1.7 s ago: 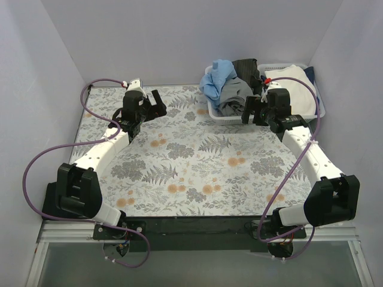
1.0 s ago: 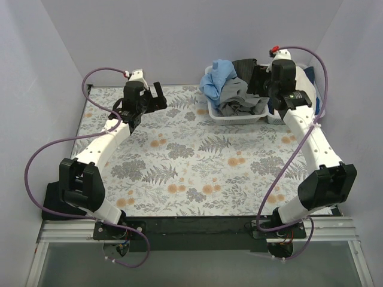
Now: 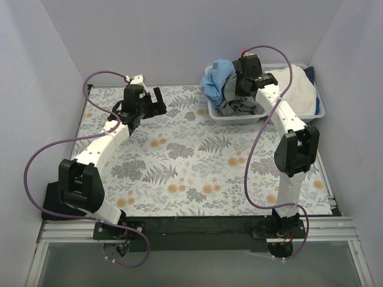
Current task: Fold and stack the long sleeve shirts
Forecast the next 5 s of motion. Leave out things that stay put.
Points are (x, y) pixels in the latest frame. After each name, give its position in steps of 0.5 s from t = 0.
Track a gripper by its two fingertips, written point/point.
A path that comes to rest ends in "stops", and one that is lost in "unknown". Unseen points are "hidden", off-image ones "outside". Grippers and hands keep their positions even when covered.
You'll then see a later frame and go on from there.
grey long sleeve shirt: (239, 98) (248, 85) (231, 87) (205, 99) (194, 130) (199, 138) (205, 137) (205, 138) (192, 127) (178, 114) (170, 103)
robot's left gripper: (146, 111)/(166, 106) (151, 107)/(171, 102) (149, 107)/(169, 101) (112, 104)/(128, 89) (115, 115)/(131, 102) (148, 150)/(162, 141) (156, 162)/(172, 154) (166, 160)/(174, 158) (155, 132)/(156, 132) (103, 74)/(104, 73) (58, 55)/(60, 53)
robot's right gripper: (241, 93)/(241, 93) (271, 43)/(271, 43) (246, 16)/(246, 16) (221, 5)/(221, 5) (199, 76)/(199, 76) (242, 82)/(242, 82) (236, 98)/(236, 98) (237, 102)/(237, 102) (239, 96)/(239, 96) (243, 61)/(243, 61) (245, 50)/(245, 50)

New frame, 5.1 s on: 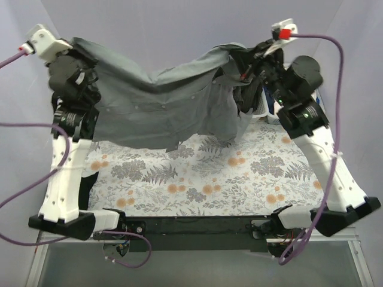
grey long sleeve shirt: (168, 100) (177, 67) (183, 92) (188, 125) (193, 141) (198, 158) (200, 164) (200, 164) (191, 162) (174, 155) (168, 150)
robot's left gripper: (76, 44)/(77, 43) (89, 41)/(90, 40) (89, 63)/(92, 61) (114, 137)/(116, 135) (116, 167)/(124, 154) (110, 153)/(120, 136) (148, 130)/(161, 122) (164, 132)/(176, 127) (156, 132)/(168, 129) (128, 127)/(137, 122) (113, 123)/(122, 116)
robot's right gripper: (233, 49)/(233, 49) (209, 14)/(209, 14) (218, 37)/(218, 37) (216, 128)/(216, 128) (236, 174)/(236, 174) (241, 185)/(252, 185) (222, 148)/(232, 148) (208, 151)/(217, 149) (208, 154)/(209, 154) (200, 149)/(200, 149) (217, 186)/(217, 186)

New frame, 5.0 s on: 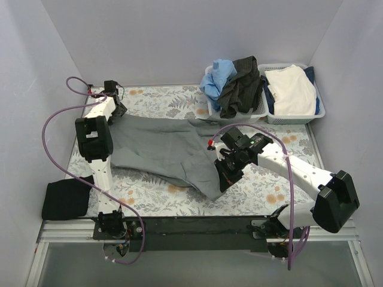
grey long sleeve shirt: (168, 149) (165, 152) (165, 153) (168, 162) (182, 177) (183, 178) (183, 178) (176, 180) (174, 182) stops
robot's left gripper: (111, 124)/(120, 116) (108, 138)/(122, 126) (113, 153)/(127, 141) (111, 143)/(125, 132) (115, 138)/(130, 127) (129, 141)/(144, 132) (126, 143)/(141, 134) (121, 147)/(137, 137) (157, 123)/(172, 117) (199, 130)/(211, 127) (192, 126)/(204, 124)
robot's right gripper: (221, 190)/(221, 190) (197, 155)/(197, 155) (195, 160)/(195, 160) (187, 186)/(187, 186) (200, 191)/(208, 184) (205, 139)/(216, 136) (192, 148)/(201, 144) (168, 168)/(174, 162) (178, 162)/(187, 154) (210, 127)/(224, 123) (215, 123)/(229, 121)

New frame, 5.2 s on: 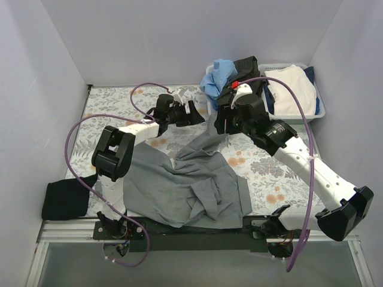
grey long sleeve shirt: (177, 184) (177, 184) (177, 183) (177, 178) (175, 175) (172, 167) (173, 164) (178, 161) (178, 161) (177, 151) (177, 151)
robot's left gripper: (193, 122)/(205, 120) (208, 127)/(218, 127) (208, 127)/(209, 127) (174, 106)/(175, 105) (162, 94)/(163, 93) (175, 68)/(177, 67) (161, 89)/(176, 83) (133, 117)/(150, 109) (135, 148)/(150, 139) (131, 137)/(145, 127) (128, 131)/(144, 122)
robot's right gripper: (215, 123)/(229, 121) (221, 119)/(235, 118) (224, 119)/(238, 118) (219, 123)/(233, 122) (210, 148)/(220, 145) (210, 158)/(215, 157) (217, 159)/(221, 158) (226, 159)/(231, 159) (228, 162)/(233, 162) (223, 148)/(229, 147) (220, 138)/(233, 135)

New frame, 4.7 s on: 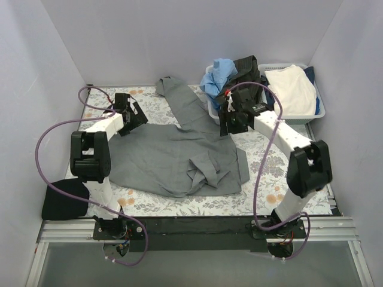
robot's left gripper: (129, 132)/(145, 122) (127, 144)/(144, 134) (126, 169)/(140, 160) (129, 169)/(131, 168) (124, 164)/(126, 163) (125, 178)/(131, 173) (124, 179)/(125, 178) (108, 165)/(109, 164) (104, 160)/(105, 159) (108, 146)/(114, 141) (112, 145)/(127, 135)
robot's right gripper: (221, 135)/(232, 133) (206, 175)/(218, 167) (202, 184)/(213, 176) (204, 184)/(212, 176) (212, 167)/(212, 167) (219, 147)/(219, 147) (221, 153)/(221, 153) (221, 154)/(221, 154) (219, 155)/(219, 155) (214, 138)/(214, 138) (218, 151)/(234, 144)

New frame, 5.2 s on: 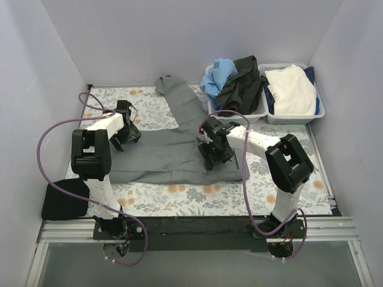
grey long sleeve shirt: (175, 149) (169, 138) (166, 133) (166, 133) (168, 135) (170, 140) (173, 145) (172, 141) (171, 135) stops
robot's left gripper: (122, 150)/(135, 142) (120, 139)/(131, 129) (111, 131)/(124, 120) (109, 160)/(122, 150) (112, 165)/(114, 163) (108, 168)/(110, 167) (115, 165)/(123, 158) (117, 154)/(125, 147) (119, 144)/(123, 141) (117, 143)/(118, 142) (117, 144)/(122, 141)
robot's right gripper: (210, 168)/(223, 162) (200, 152)/(211, 147) (203, 139)/(217, 134) (208, 154)/(221, 148) (220, 155)/(220, 155) (237, 158)/(237, 158) (239, 164)/(239, 164) (234, 166)/(234, 166) (229, 161)/(229, 161) stops

